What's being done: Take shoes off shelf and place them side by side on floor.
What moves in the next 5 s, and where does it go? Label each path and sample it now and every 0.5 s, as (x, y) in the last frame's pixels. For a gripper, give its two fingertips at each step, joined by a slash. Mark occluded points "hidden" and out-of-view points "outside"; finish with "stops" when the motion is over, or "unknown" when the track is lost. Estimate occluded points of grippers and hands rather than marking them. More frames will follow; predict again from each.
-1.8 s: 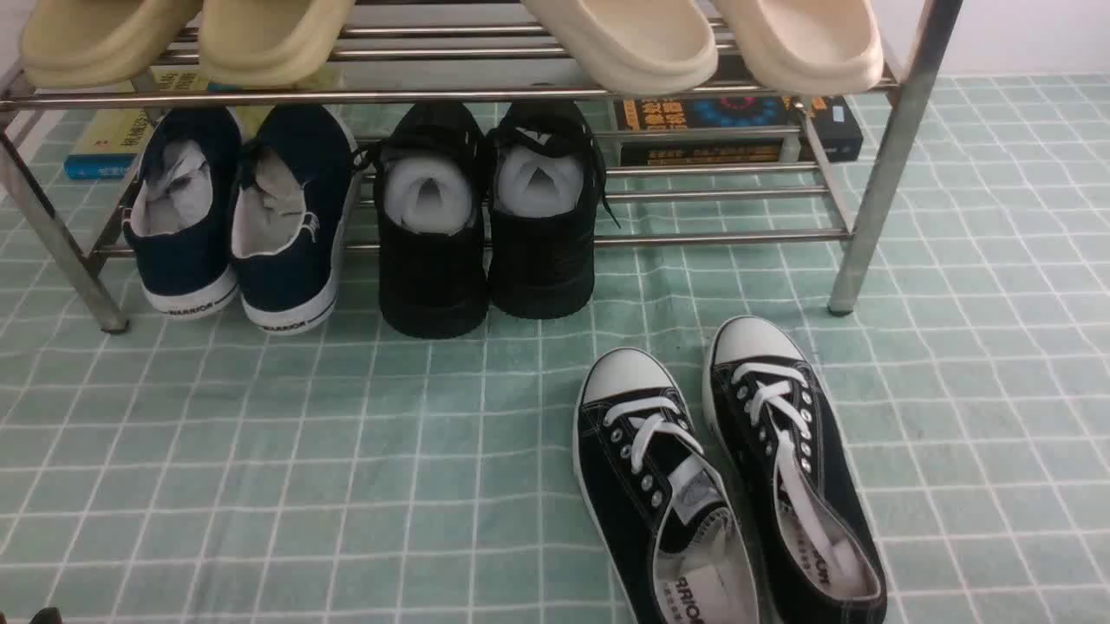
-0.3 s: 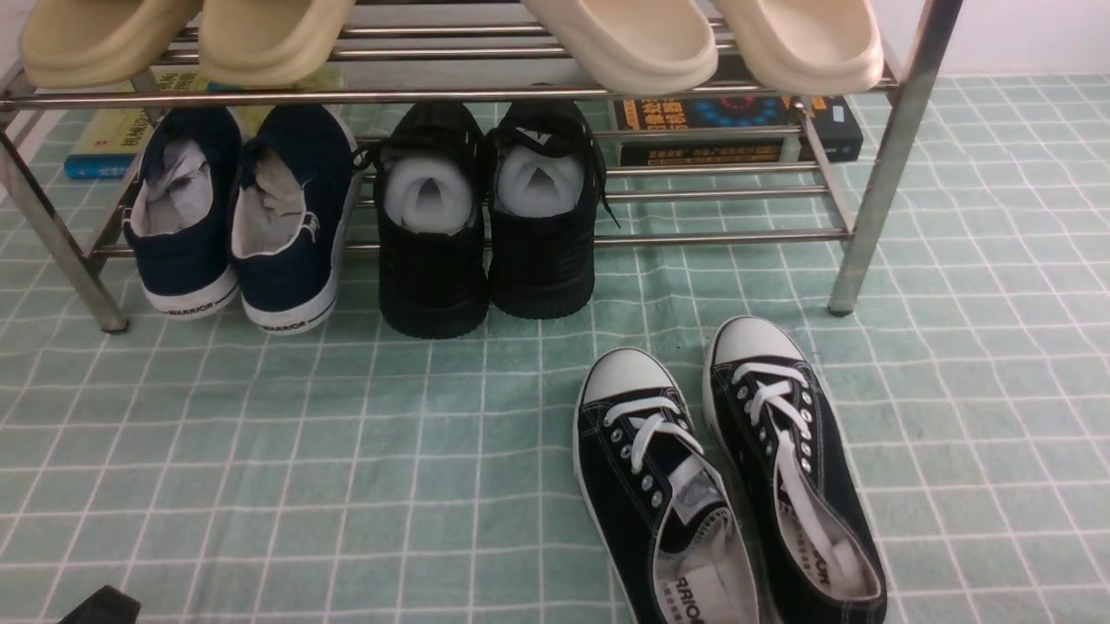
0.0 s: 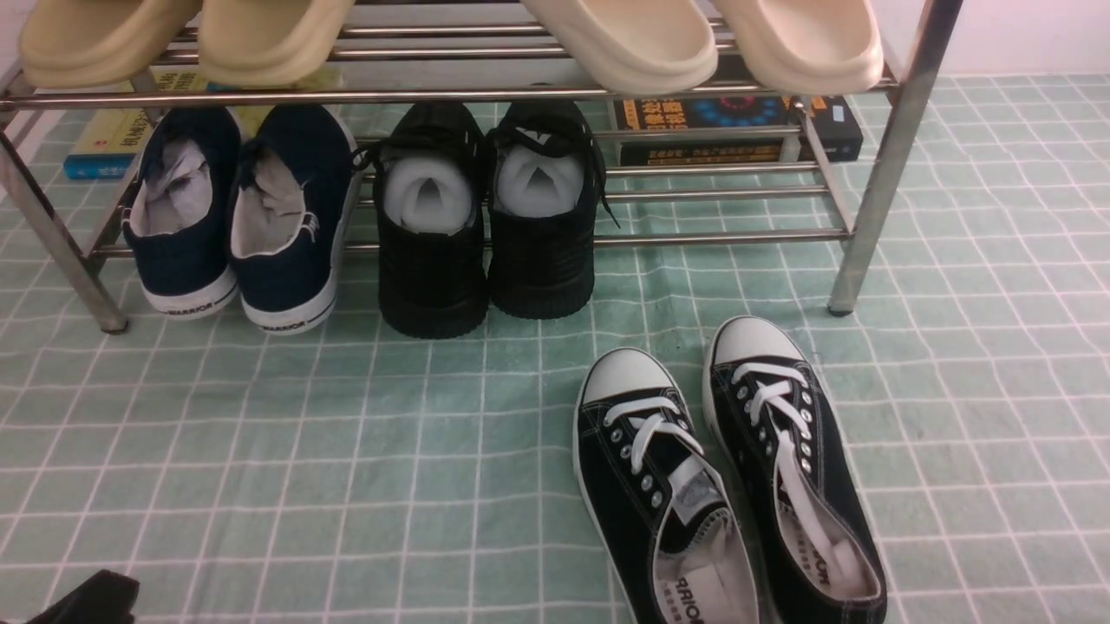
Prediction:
navy slip-on shoe: (184, 211) (184, 211) (184, 211) (184, 211) (184, 211) (184, 211) (153, 237) (101, 280) (85, 400) (100, 486) (125, 491)
robot's left gripper: (112, 621)/(115, 591) outside outside outside (32, 238)/(92, 207) (79, 244)/(133, 207) (129, 248)/(142, 237) (21, 281)/(29, 278) outside (7, 515)/(16, 511) outside/(38, 511)

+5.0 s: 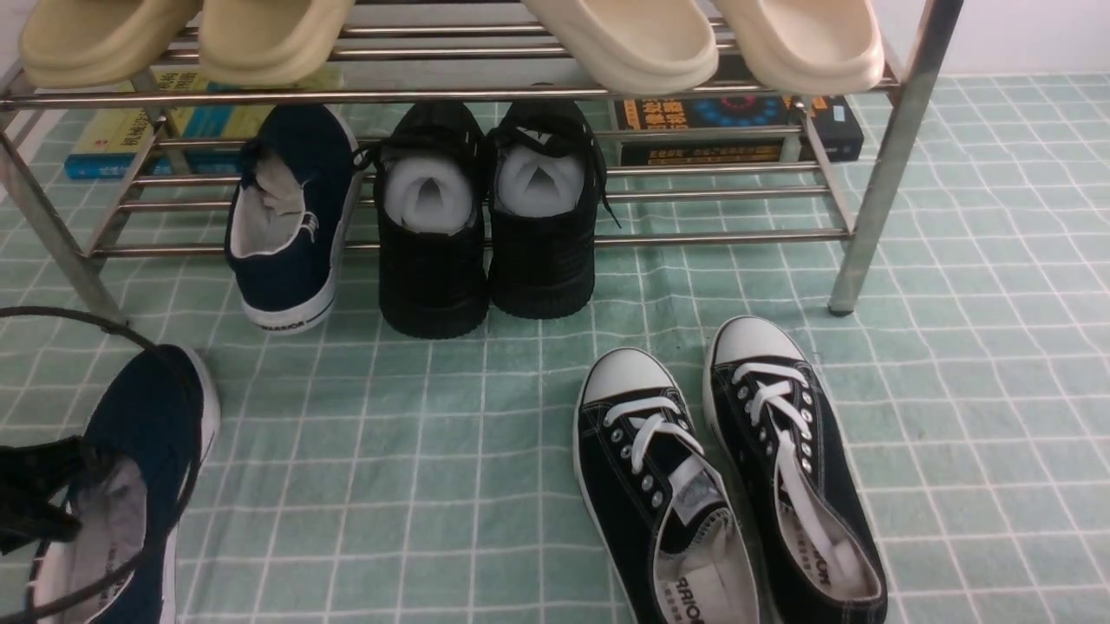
navy slip-on shoe: (291, 218) (291, 218) (291, 218) (291, 218) (266, 238) (232, 322) (241, 421) (250, 442) (253, 470) stops
robot's left gripper: outside/(38, 511) outside (173, 266)/(185, 263) (210, 237)/(248, 221) (234, 265)/(238, 263) (128, 332)/(133, 331) (190, 460)/(194, 459) (177, 469)/(184, 466) (138, 475)/(197, 452) outside outside

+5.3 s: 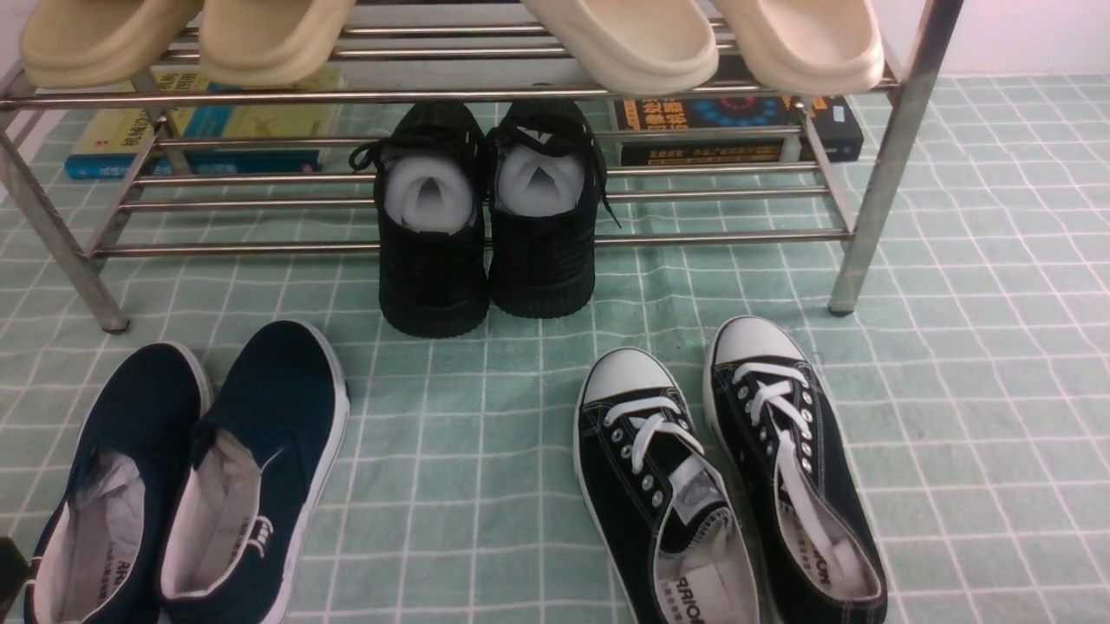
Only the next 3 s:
robot's left gripper: outside/(3, 563) (56, 569)/(61, 569) outside outside outside outside outside

